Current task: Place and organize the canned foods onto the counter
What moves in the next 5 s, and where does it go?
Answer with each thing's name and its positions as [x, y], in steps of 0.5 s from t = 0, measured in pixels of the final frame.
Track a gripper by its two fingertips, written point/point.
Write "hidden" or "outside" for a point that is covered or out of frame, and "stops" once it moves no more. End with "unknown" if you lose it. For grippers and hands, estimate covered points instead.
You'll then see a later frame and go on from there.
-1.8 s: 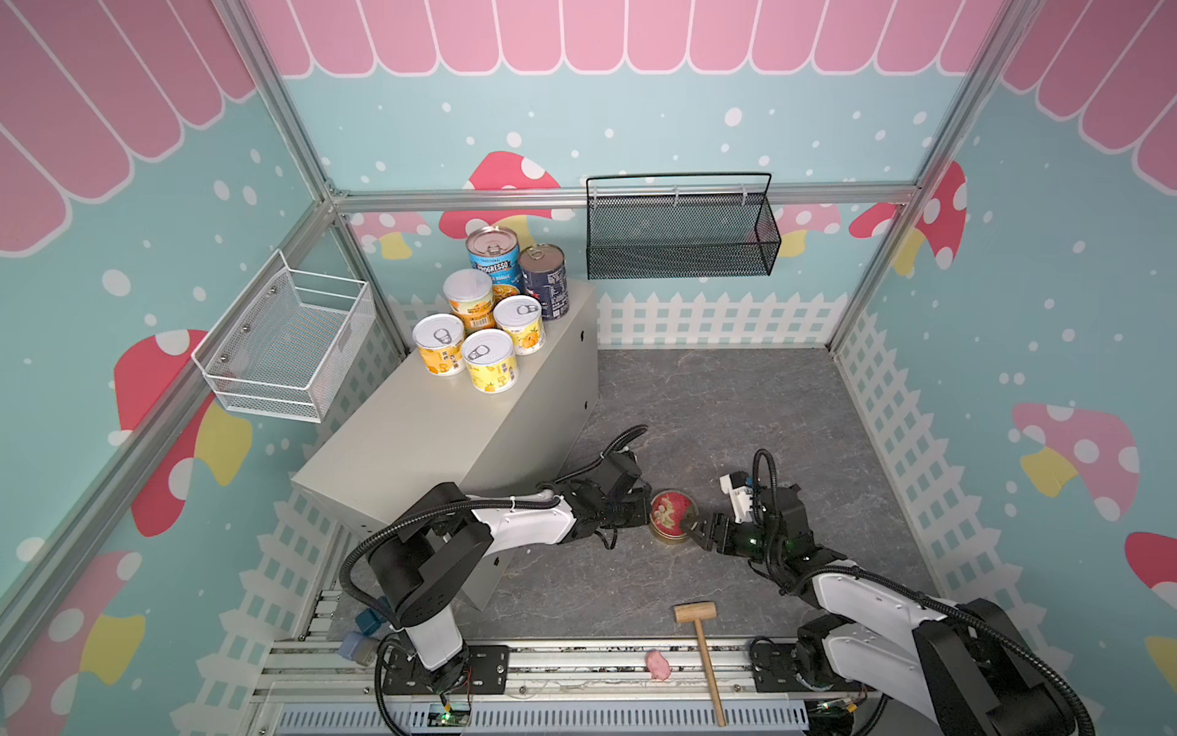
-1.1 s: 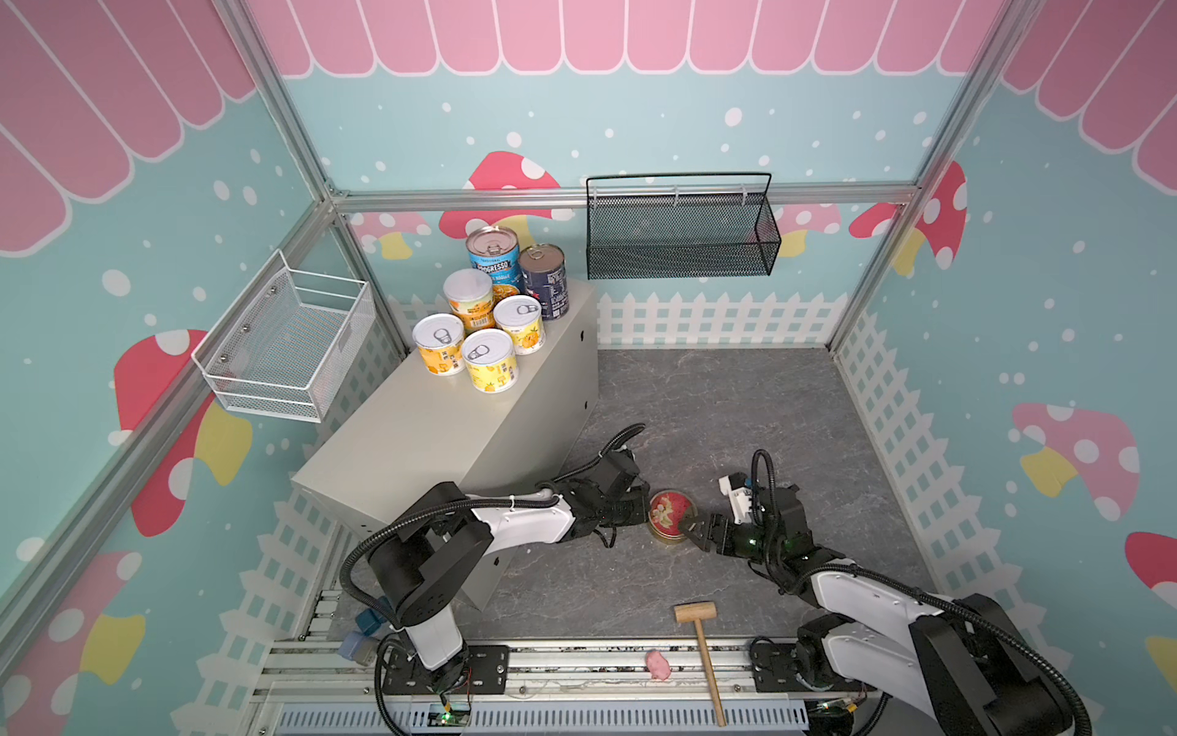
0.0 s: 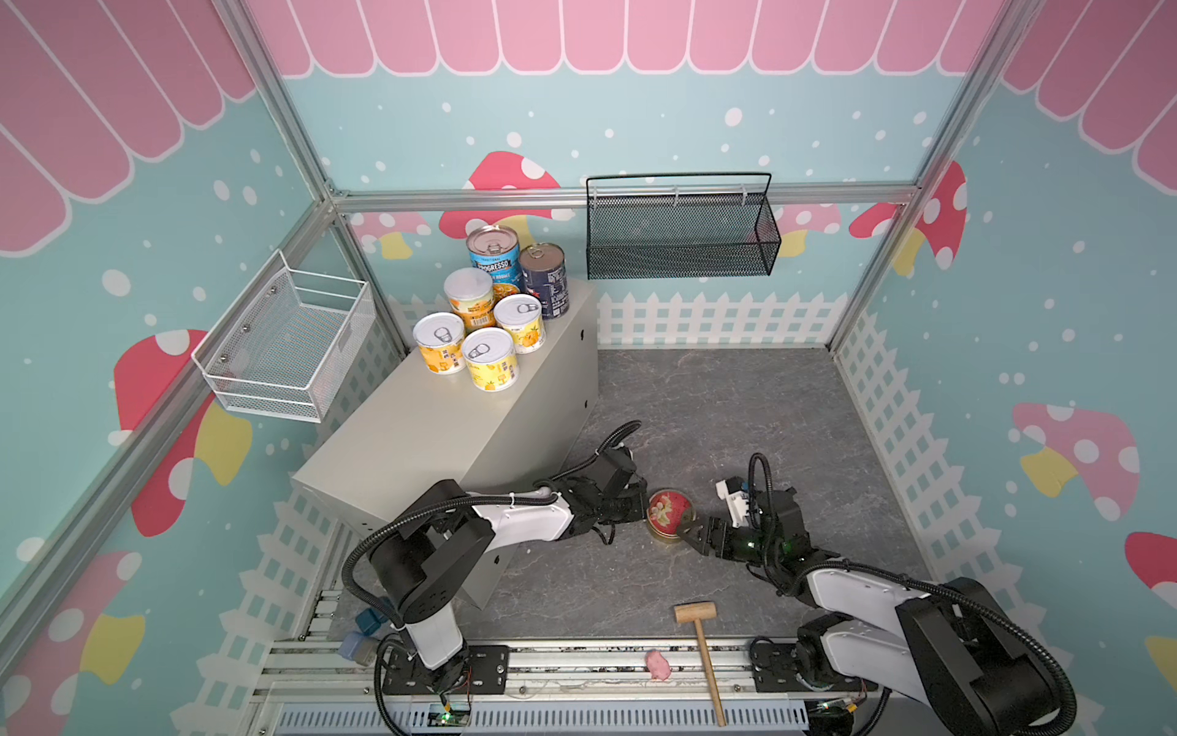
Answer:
round gold tin with red lid: [669, 513] [668, 512] [668, 512] [668, 512] [660, 507] [648, 500] [636, 486] stops
robot's left gripper: [646, 506]/[647, 505] [645, 503]/[646, 503] [644, 503]/[646, 503] [644, 503]/[646, 503] [643, 503]/[645, 502] [642, 501]/[643, 501] [636, 498]/[637, 498] [624, 511]/[625, 511] [624, 511]/[625, 511] [624, 510]/[625, 510] [602, 519]/[620, 516]
robot's right gripper: [678, 528]/[696, 538] [677, 528]/[695, 538] [677, 528]/[694, 537] [677, 527]/[694, 537] [677, 527]/[694, 536] [675, 527]/[691, 536] [669, 524]/[683, 533] [653, 511]/[665, 520] [650, 495]/[667, 501] [655, 483]/[685, 475] [648, 473]/[673, 446]

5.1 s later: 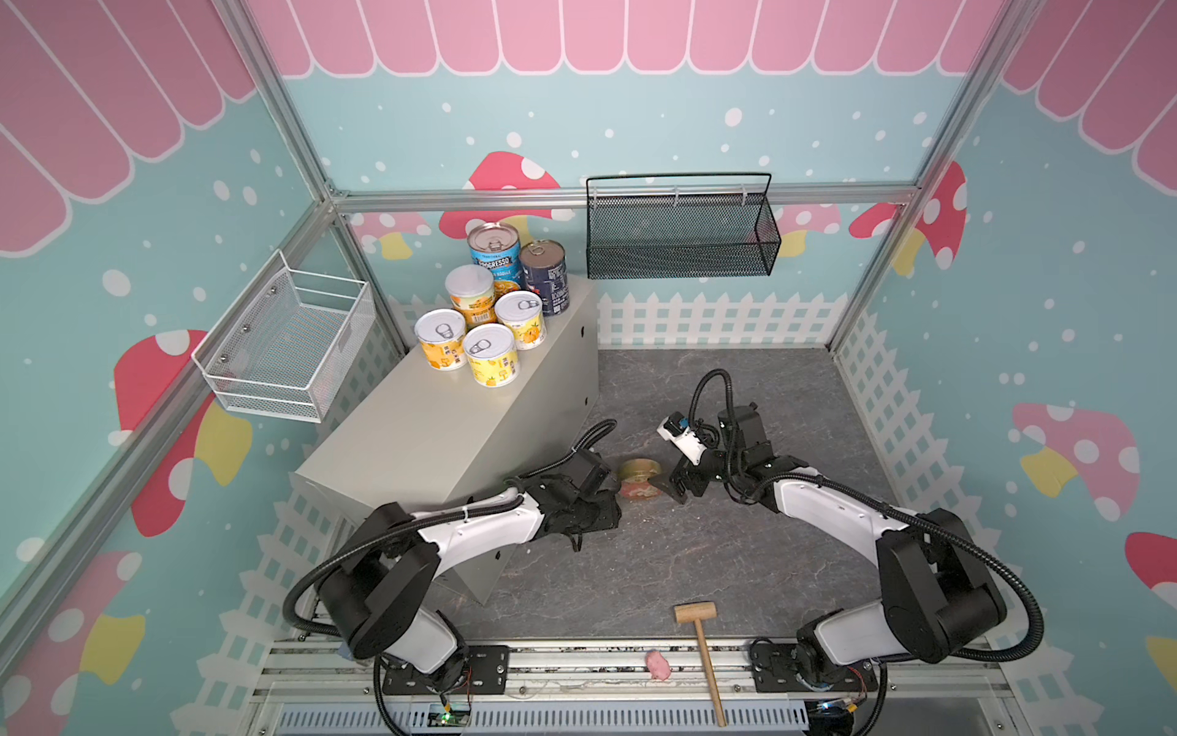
round gold tin with red lid: [640, 478] [638, 477] [635, 476] [633, 475] [625, 451] [546, 445] [480, 411] [455, 403] [454, 397] [442, 404] [447, 405]
robot's left gripper: [597, 517]/[621, 513] [580, 478]/[617, 475] [553, 484]/[593, 481] [546, 479]/[588, 479] [494, 432]/[550, 445] [370, 400]/[450, 407] [336, 400]/[422, 407] [361, 394]/[442, 408] [378, 397]/[457, 412] [382, 394]/[460, 409] [401, 387]/[477, 403]
robot's right gripper: [649, 477]/[672, 448] [639, 473]/[650, 439] [629, 484]/[635, 461] [629, 475]/[633, 462] [628, 450]/[631, 435] [561, 438]/[561, 426] [492, 386]/[495, 384] [467, 386]/[476, 389] [469, 376]/[481, 384] [455, 390]/[471, 399] [465, 403]/[488, 409]

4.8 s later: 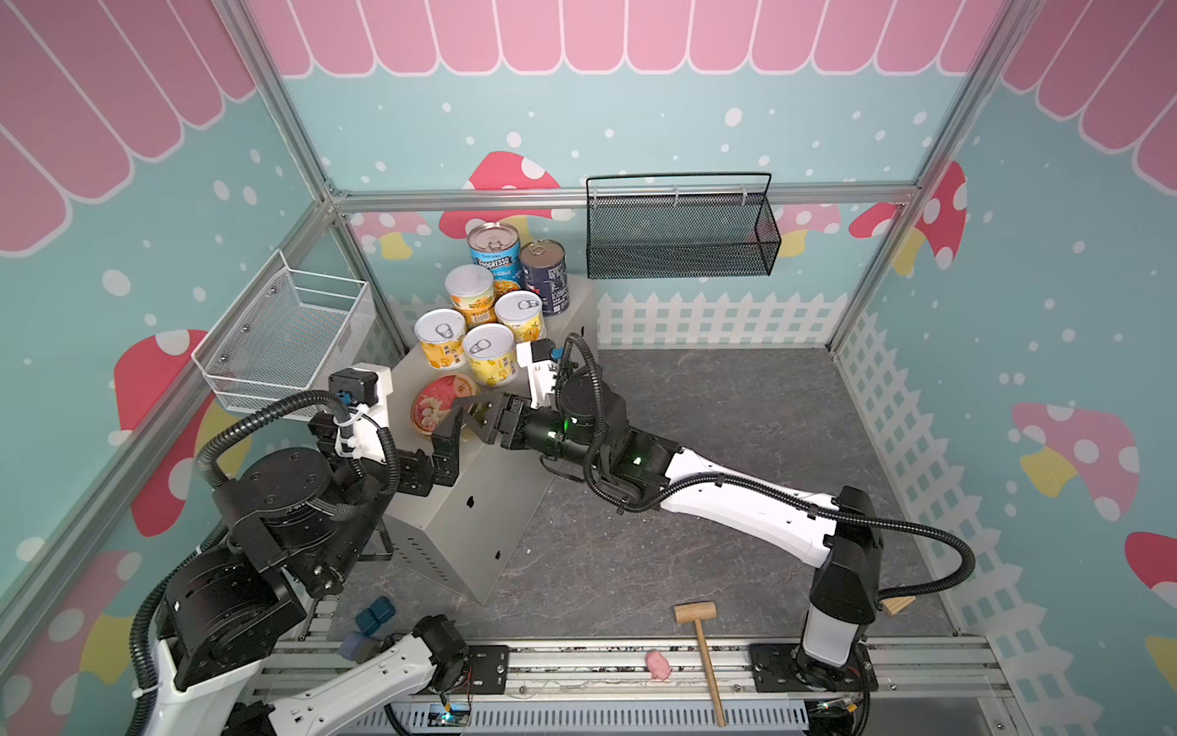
robot's left gripper: [383, 394]/[461, 408] [421, 382]/[495, 399] [415, 371]/[490, 386] [394, 377]/[468, 379] [416, 414]/[479, 408] [428, 409]/[486, 401] [377, 402]/[446, 392] [463, 404]/[517, 420] [608, 434]/[656, 471] [614, 476]/[656, 510] [567, 404]/[626, 440]
robot's right gripper: [458, 398]/[477, 406] [466, 411]/[493, 409] [461, 422]/[494, 408] [493, 442]/[527, 423] [575, 444]/[616, 415] [602, 454]/[644, 425] [594, 459]/[634, 425] [613, 442]/[650, 410] [700, 449]/[743, 433] [754, 455]/[800, 458] [747, 442]/[791, 441]

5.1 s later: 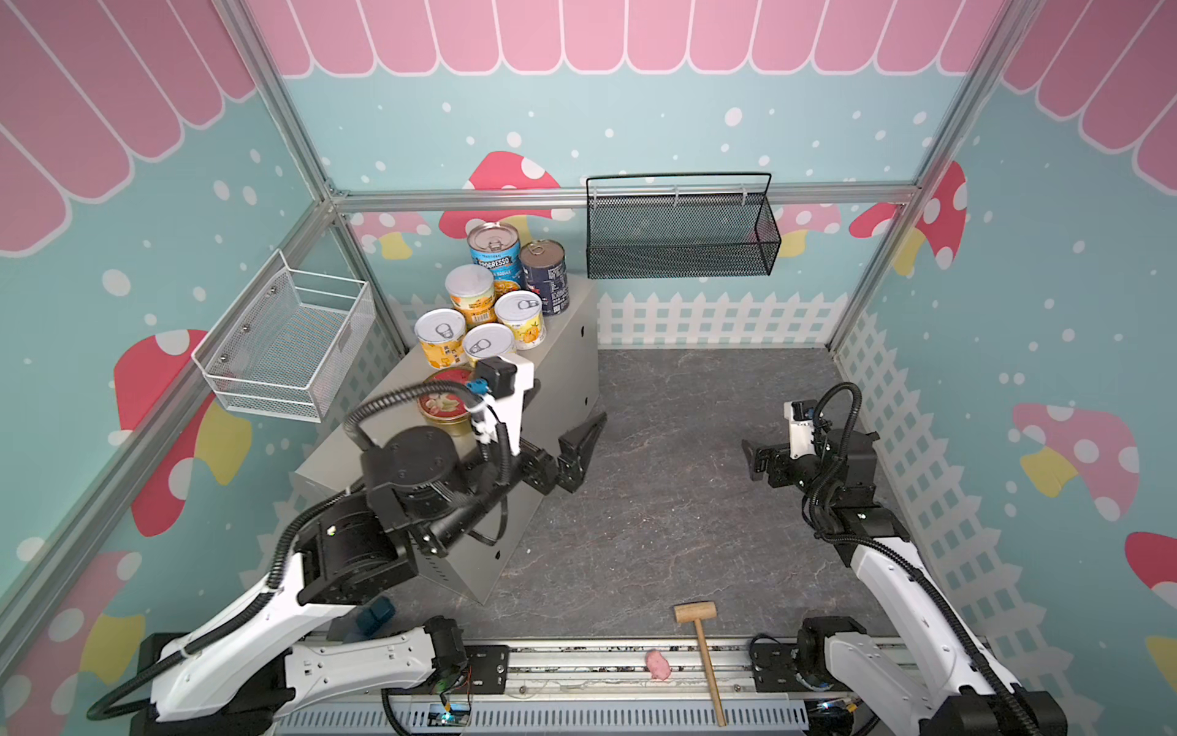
round gold tin with red lid: [454, 399] [454, 399] [454, 399] [454, 399] [454, 399] [454, 399] [454, 399] [462, 401] [493, 408] [526, 412] [568, 412]
grey metal cabinet: [469, 432] [469, 432] [469, 432] [469, 432] [469, 432] [469, 432] [469, 432] [475, 434] [495, 440] [517, 443] [550, 445]
large blue soup can: [497, 259] [497, 259] [497, 259] [497, 259] [497, 259] [497, 259] [497, 259] [498, 260] [504, 263] [513, 265] [550, 267]
dark navy can: [544, 278] [544, 278] [544, 278] [544, 278] [544, 278] [544, 278] [544, 278] [546, 278] [555, 278] [566, 276] [605, 276]
yellow can with plastic lid: [473, 296] [473, 296] [473, 296] [473, 296] [473, 296] [473, 296] [473, 296] [475, 297] [487, 302] [502, 307] [541, 307]
orange pull-tab can: [443, 339] [443, 339] [443, 339] [443, 339] [443, 339] [443, 339] [443, 339] [449, 342] [467, 348] [489, 355] [530, 355]
yellow pull-tab can: [491, 355] [491, 355] [491, 355] [491, 355] [491, 355] [491, 355] [491, 355] [498, 356] [520, 359] [544, 361] [585, 361]
yellow-orange pull-tab can: [520, 320] [520, 320] [520, 320] [520, 320] [520, 320] [520, 320] [520, 320] [525, 320] [539, 322] [557, 322] [596, 324]
robot's left gripper: [542, 383]/[603, 415] [426, 311]/[472, 297] [406, 288]/[423, 257] [404, 308]/[421, 273] [405, 335]/[422, 299] [400, 337]/[420, 304] [391, 345]/[409, 309] [387, 353]/[407, 318] [417, 364]/[437, 332] [453, 373]/[470, 343] [492, 374]/[506, 345]

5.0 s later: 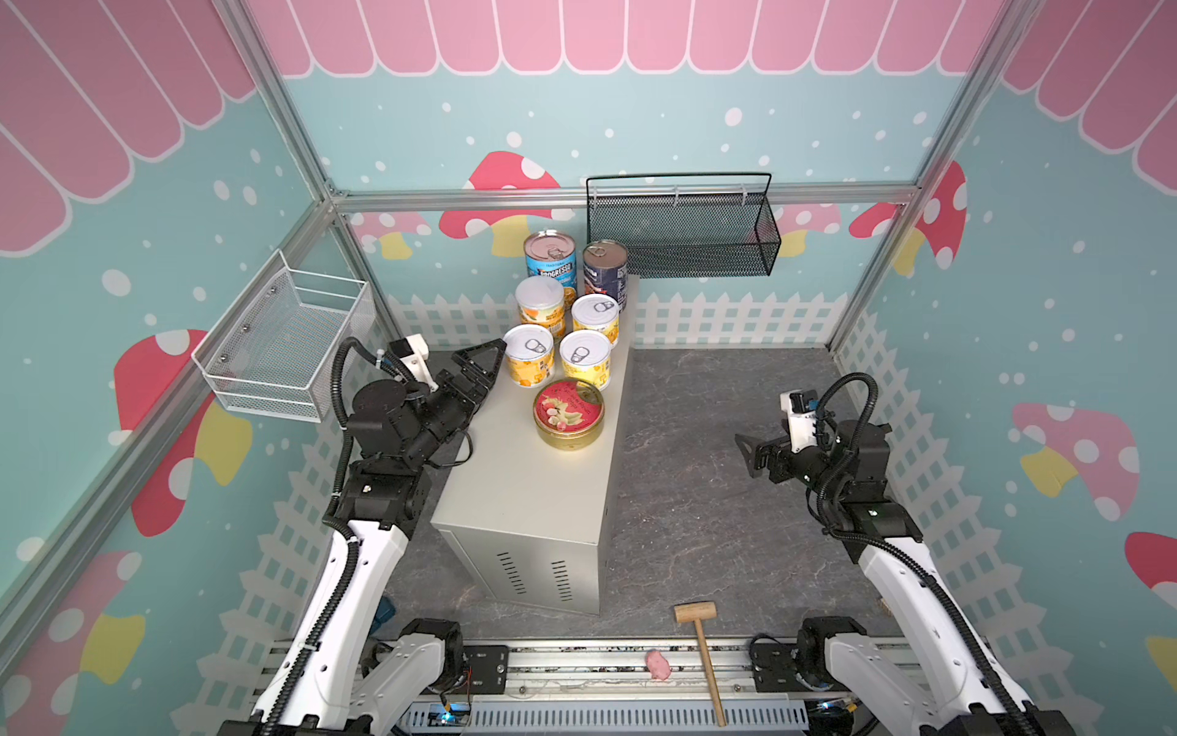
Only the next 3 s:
robot's left gripper: [492, 374]/[506, 345] [476, 376]/[491, 346] [437, 385]/[471, 357] [435, 429]/[482, 414] [439, 447]/[486, 437] stops
robot's right gripper: [738, 435]/[780, 426] [738, 437]/[779, 428] [737, 437]/[778, 427] [733, 443]/[773, 439] [743, 446]/[786, 445] [756, 441]/[802, 440] [763, 442]/[810, 444]

